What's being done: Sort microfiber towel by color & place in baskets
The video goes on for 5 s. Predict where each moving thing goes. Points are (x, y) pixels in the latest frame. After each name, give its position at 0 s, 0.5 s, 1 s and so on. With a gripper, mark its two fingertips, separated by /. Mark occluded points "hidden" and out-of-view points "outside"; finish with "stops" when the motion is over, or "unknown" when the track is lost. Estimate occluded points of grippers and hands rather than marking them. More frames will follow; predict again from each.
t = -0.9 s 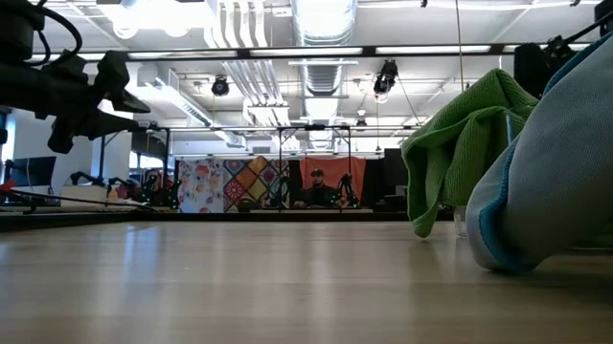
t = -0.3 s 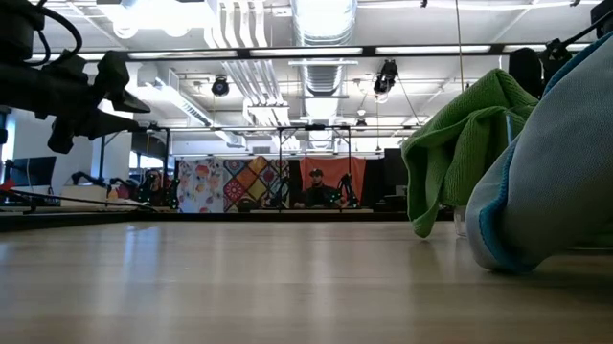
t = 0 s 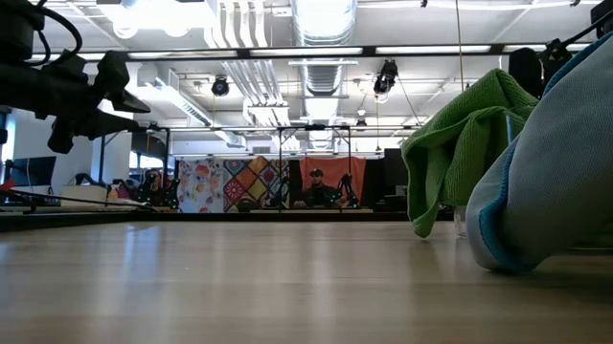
robot's left gripper: (139, 124)/(150, 112) (139, 124)/(150, 112) (139, 124)/(150, 114) (135, 101)/(146, 92) (131, 103)/(143, 95) (129, 123)/(142, 116) stops

